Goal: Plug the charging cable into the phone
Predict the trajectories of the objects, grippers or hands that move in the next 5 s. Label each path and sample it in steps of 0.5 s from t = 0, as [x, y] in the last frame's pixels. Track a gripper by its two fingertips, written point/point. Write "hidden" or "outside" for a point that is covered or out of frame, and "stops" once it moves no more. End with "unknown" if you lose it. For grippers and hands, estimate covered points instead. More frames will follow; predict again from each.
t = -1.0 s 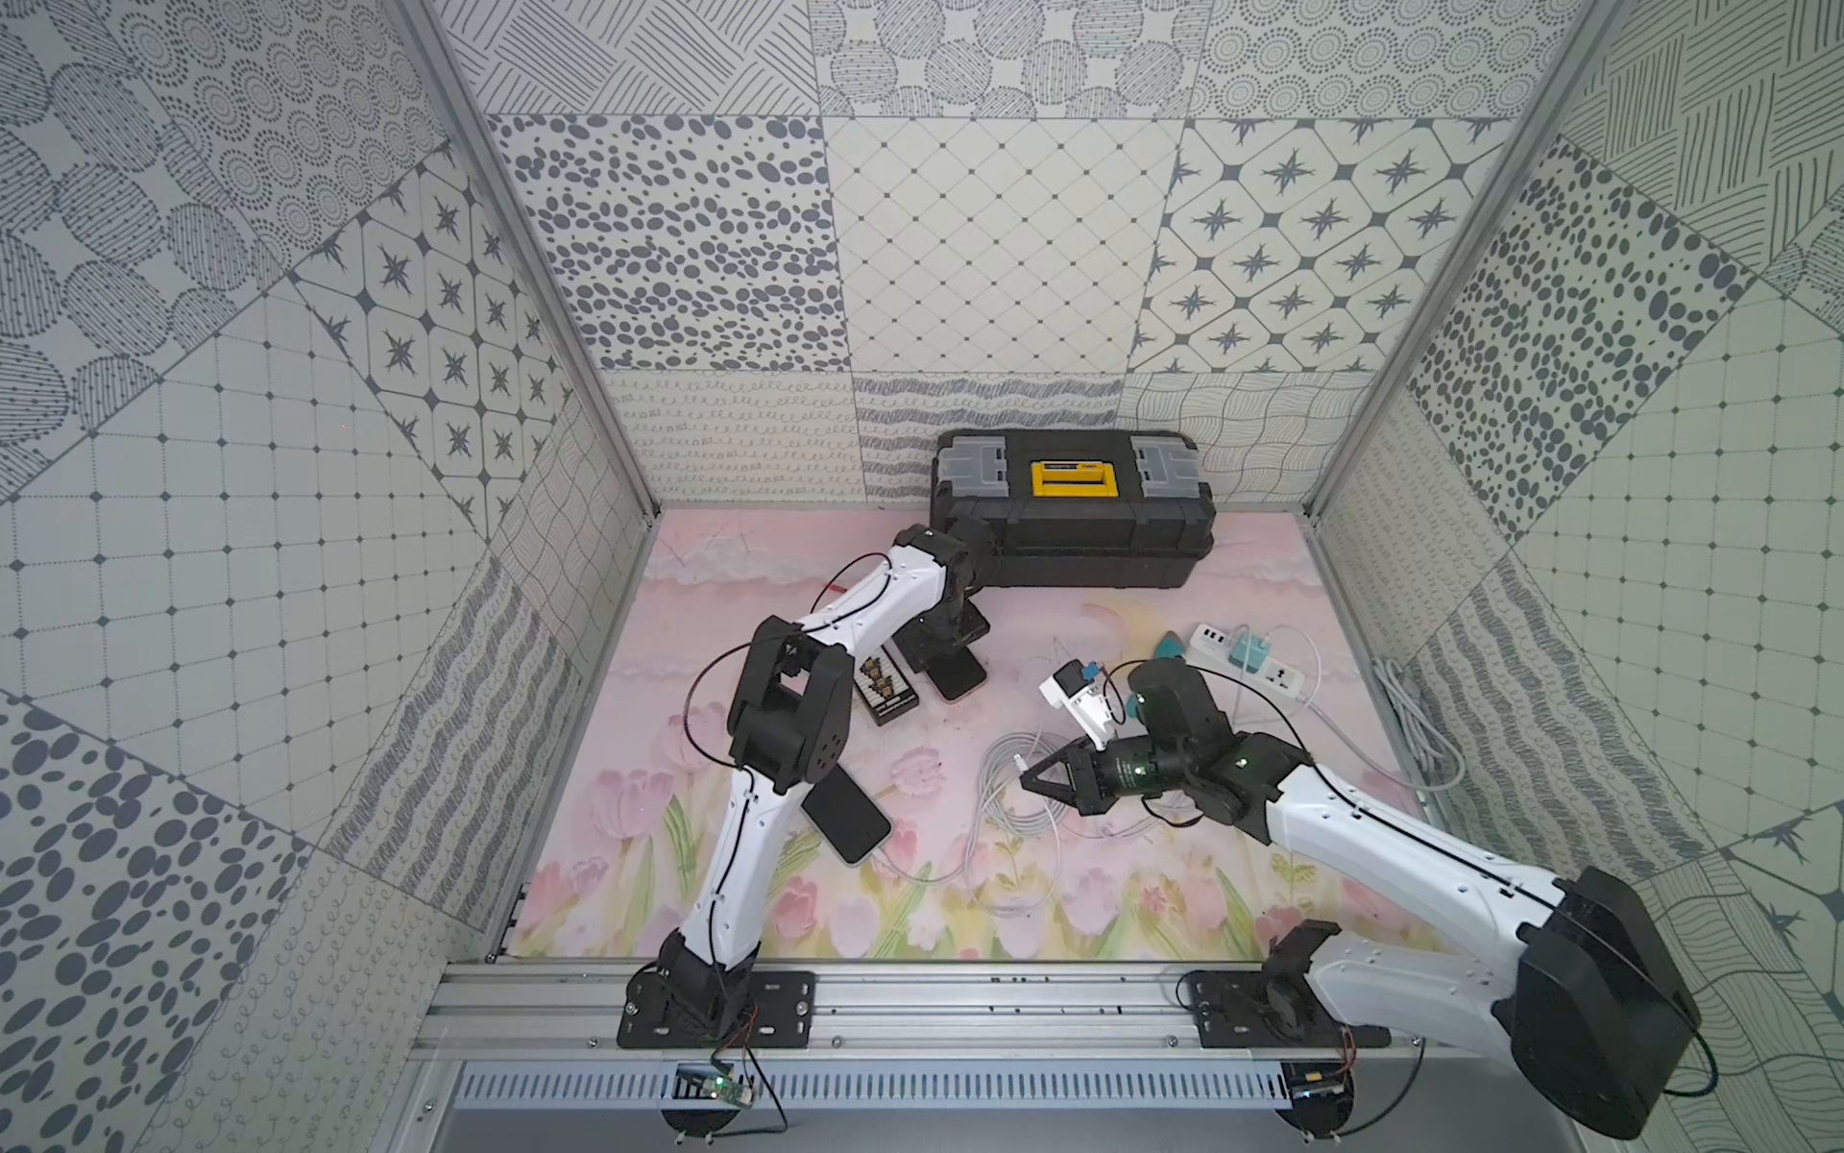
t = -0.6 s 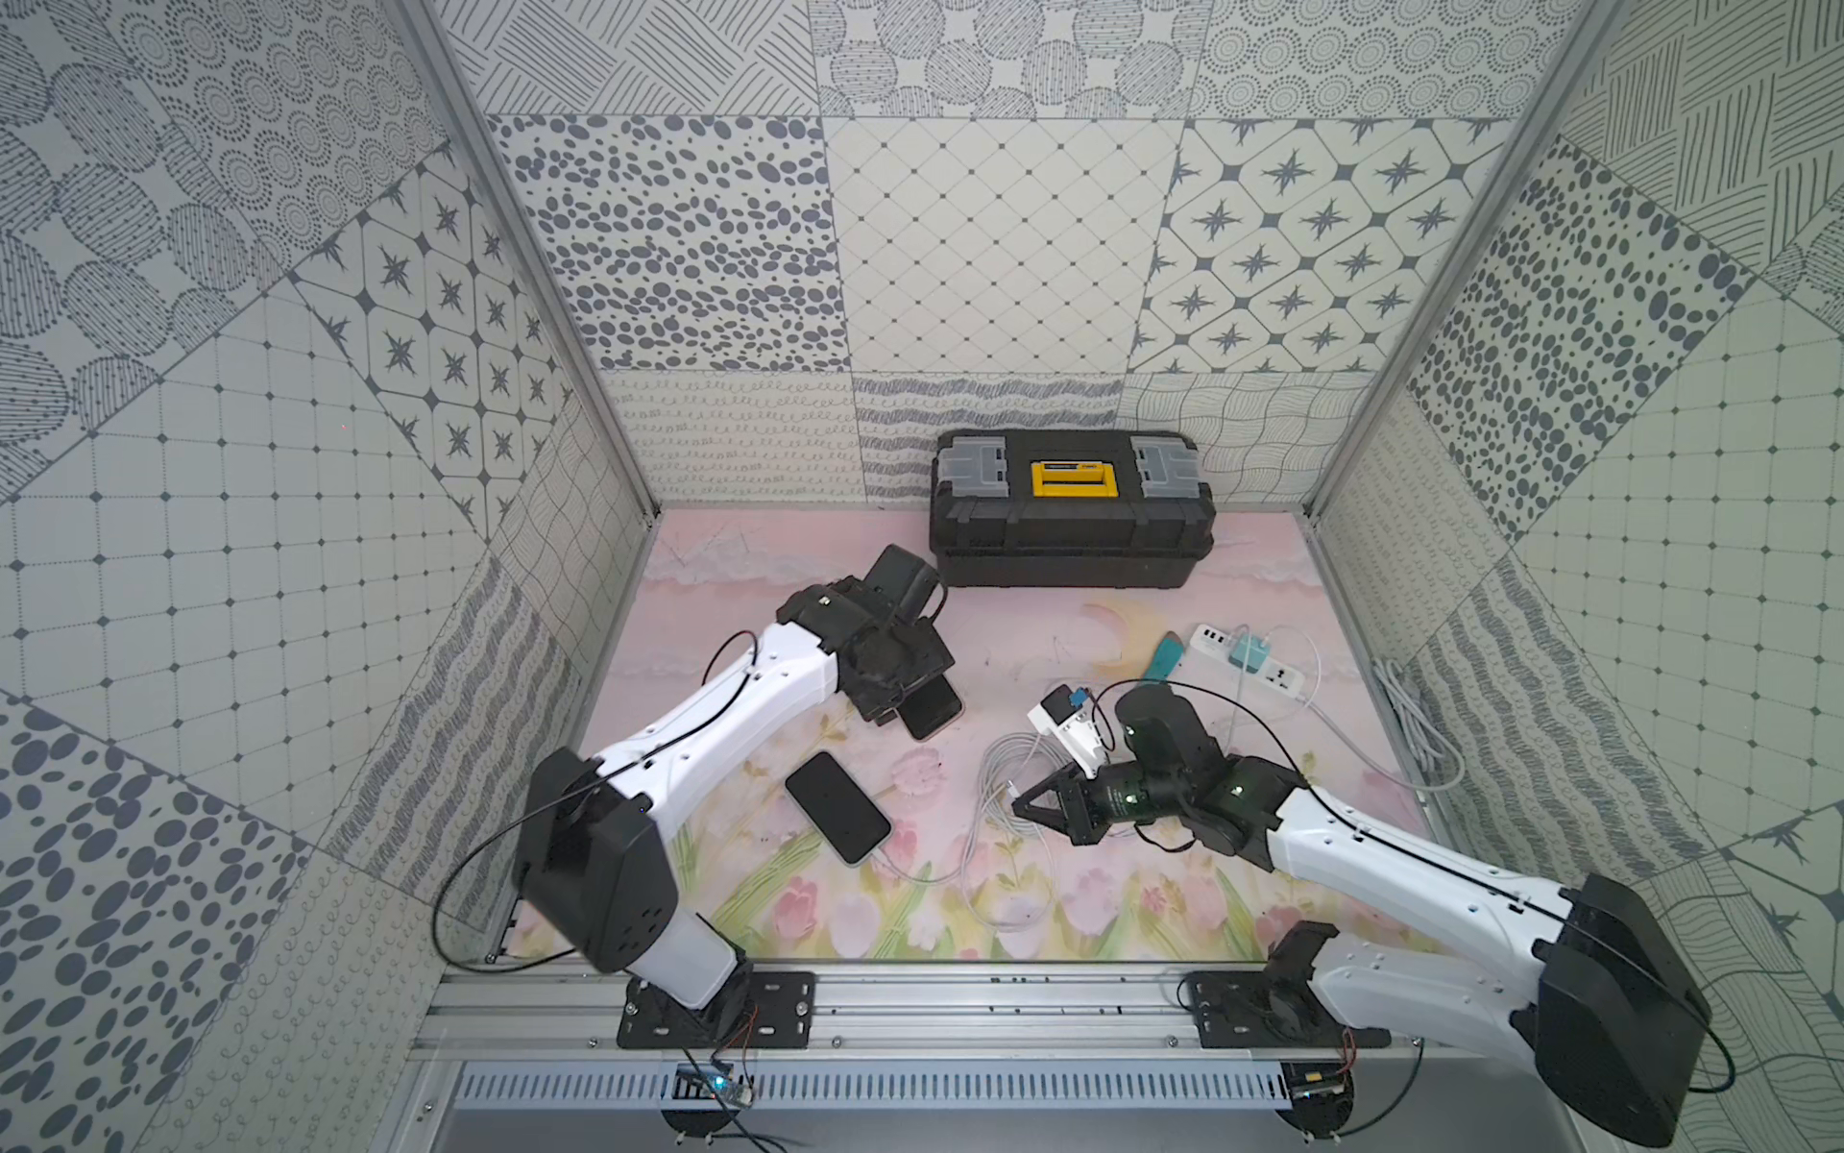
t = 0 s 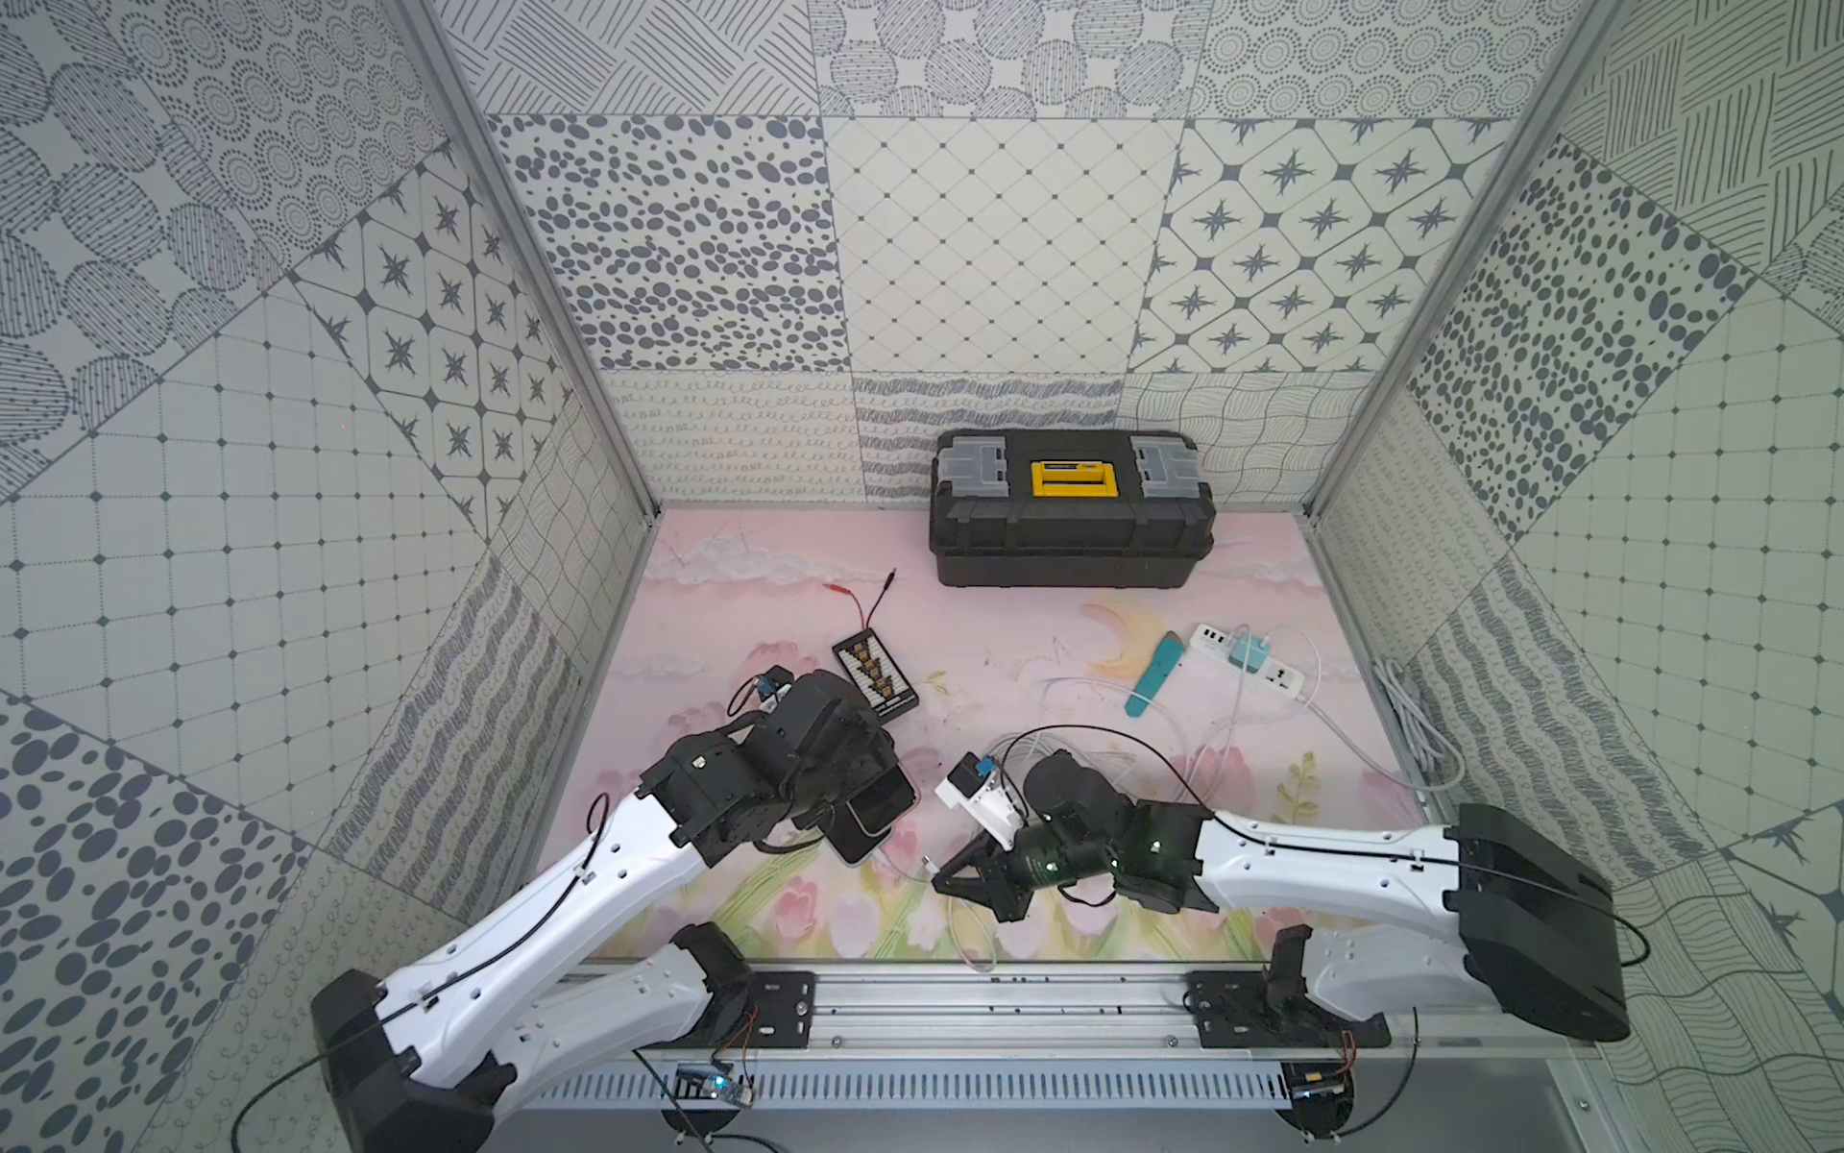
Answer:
right gripper: [933, 879]/[936, 888] [908, 850]/[911, 859] stops

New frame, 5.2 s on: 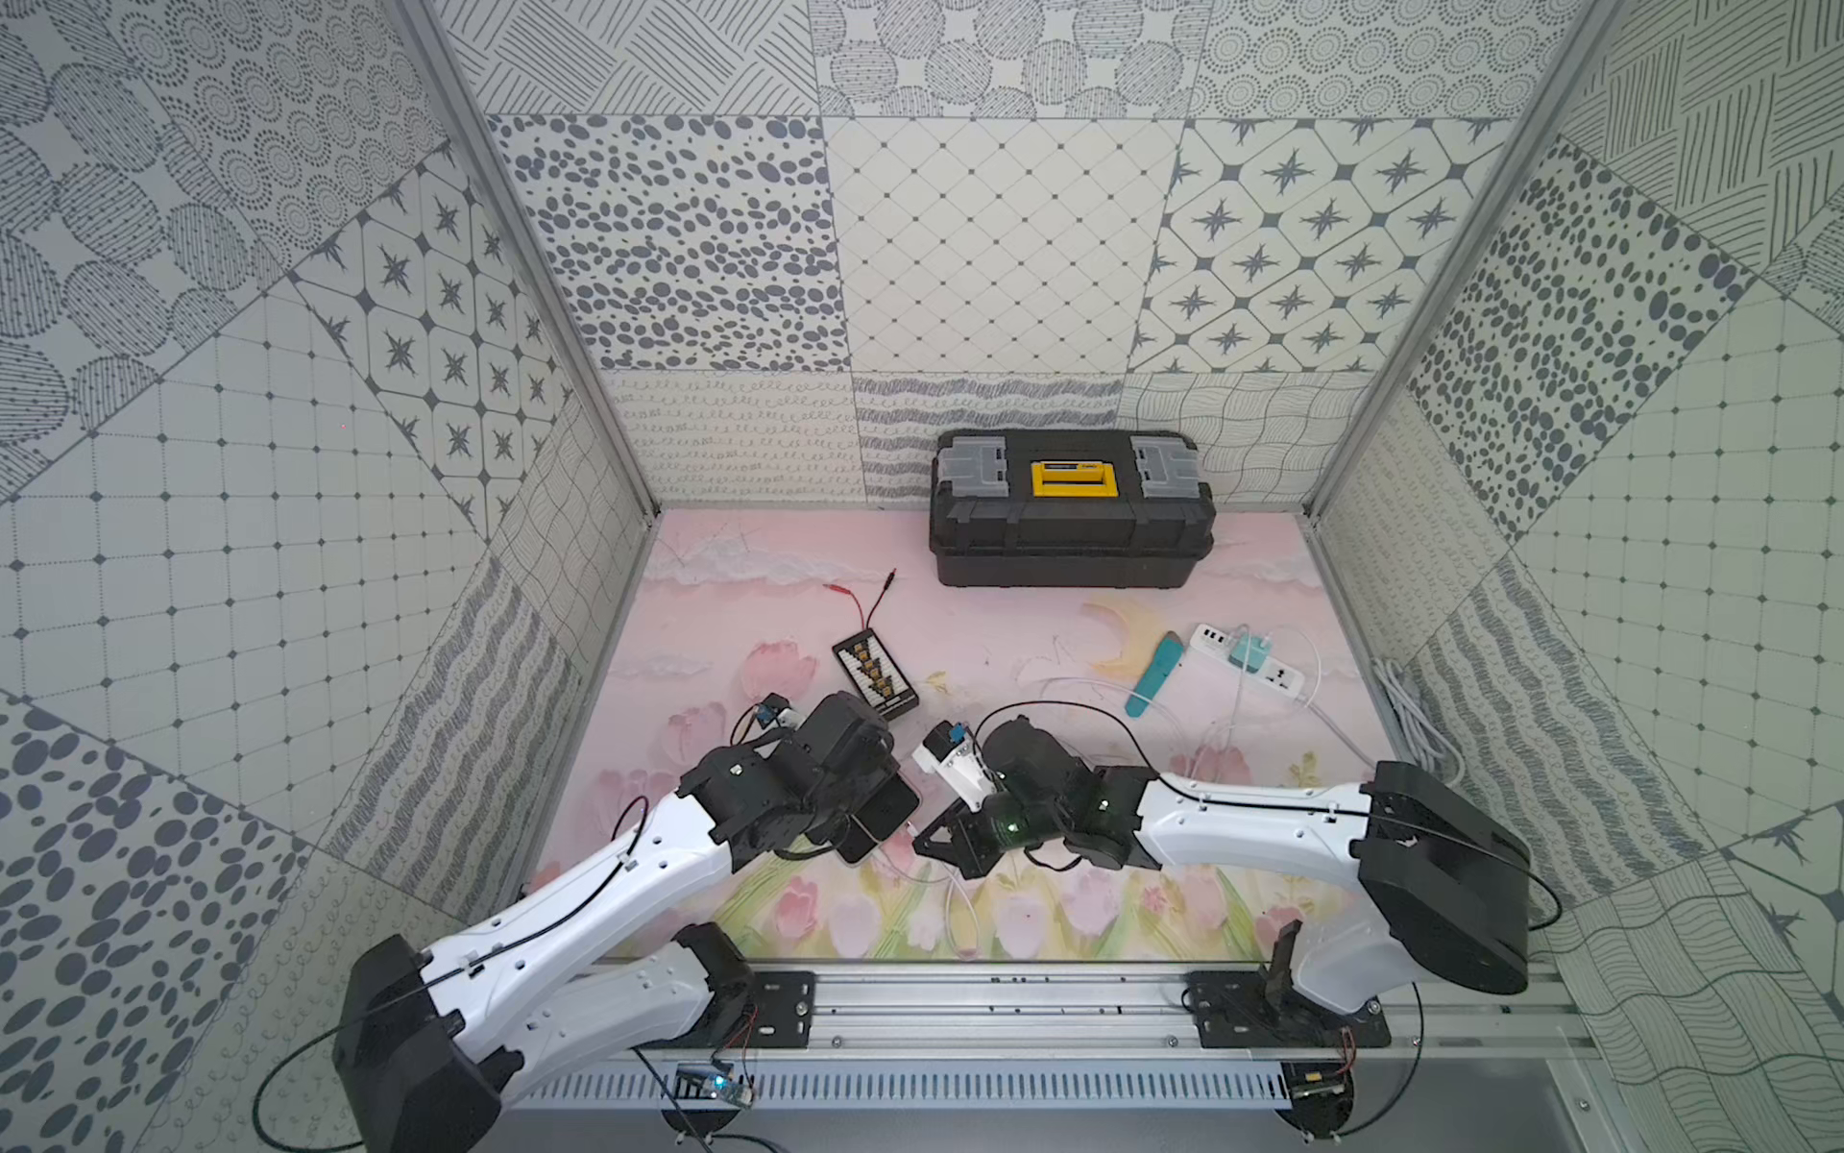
black smartphone: [873, 790] [873, 793] [874, 792] [879, 790] [887, 790] [915, 792] [934, 786] stops
left gripper: [847, 807]/[902, 775] [847, 810]/[902, 778] [848, 809]/[902, 778] [853, 807]/[905, 775] [861, 807]/[913, 774] [886, 804]/[942, 768] [902, 801]/[965, 763] [900, 796]/[972, 757] [874, 778]/[939, 747] [796, 781]/[840, 764] [793, 745]/[823, 733]
right gripper: [913, 842]/[916, 850] [910, 847]/[913, 856] [909, 846]/[912, 855] [914, 841]/[917, 850] [925, 826]/[928, 835] [972, 771]/[977, 786] [1019, 767]/[1025, 782] [1018, 763]/[1023, 778] [1060, 724]/[1061, 746] [1170, 681]/[1164, 720] [1195, 678]/[1186, 713]

